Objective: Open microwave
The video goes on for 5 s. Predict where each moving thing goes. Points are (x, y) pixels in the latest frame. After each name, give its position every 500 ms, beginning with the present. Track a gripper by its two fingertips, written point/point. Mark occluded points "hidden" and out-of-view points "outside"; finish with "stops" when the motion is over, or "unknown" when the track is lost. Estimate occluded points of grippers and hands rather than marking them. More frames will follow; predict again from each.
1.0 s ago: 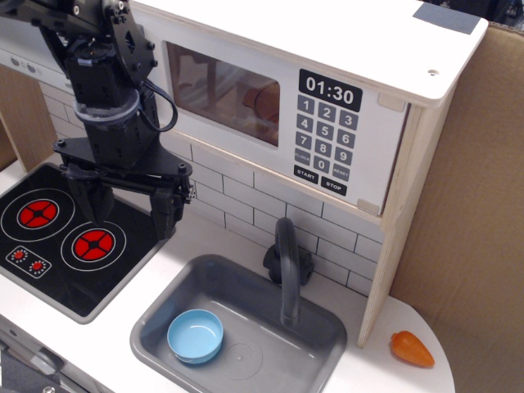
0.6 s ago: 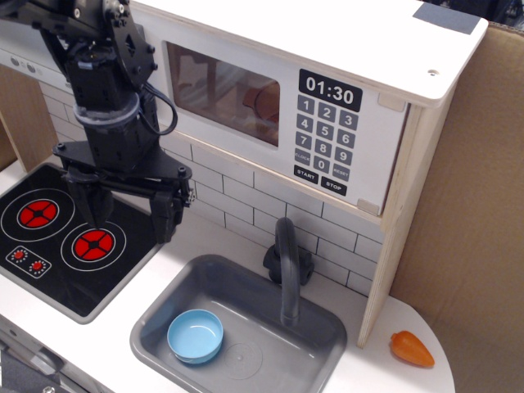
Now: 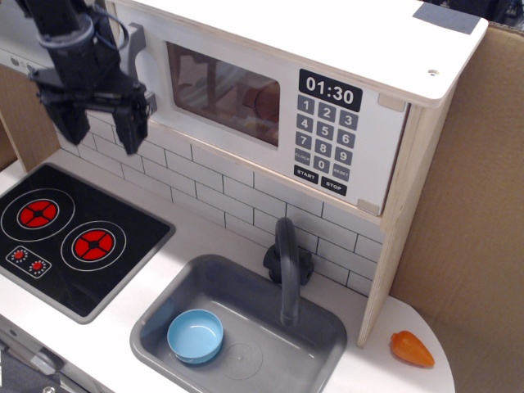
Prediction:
white microwave door: (259, 110) (259, 110) (259, 110) (259, 110) (259, 110) (250, 115) (237, 124) stops
black robot gripper: (75, 144)/(132, 153) (62, 104)/(117, 112) (96, 94)/(147, 105) (106, 83)/(147, 92) (113, 78)/(138, 84) (96, 99)/(117, 106) (67, 133)/(91, 142) (21, 111)/(72, 114) (51, 21)/(112, 10) (58, 25)/(115, 16) (56, 52)/(115, 43)

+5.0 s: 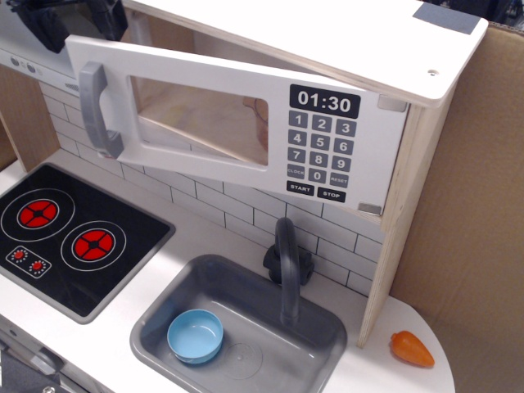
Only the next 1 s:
white microwave door: (236, 125) (222, 157) (208, 189)
black robot gripper: (56, 52)/(115, 43) (83, 106)/(143, 108) (111, 160)/(172, 173)

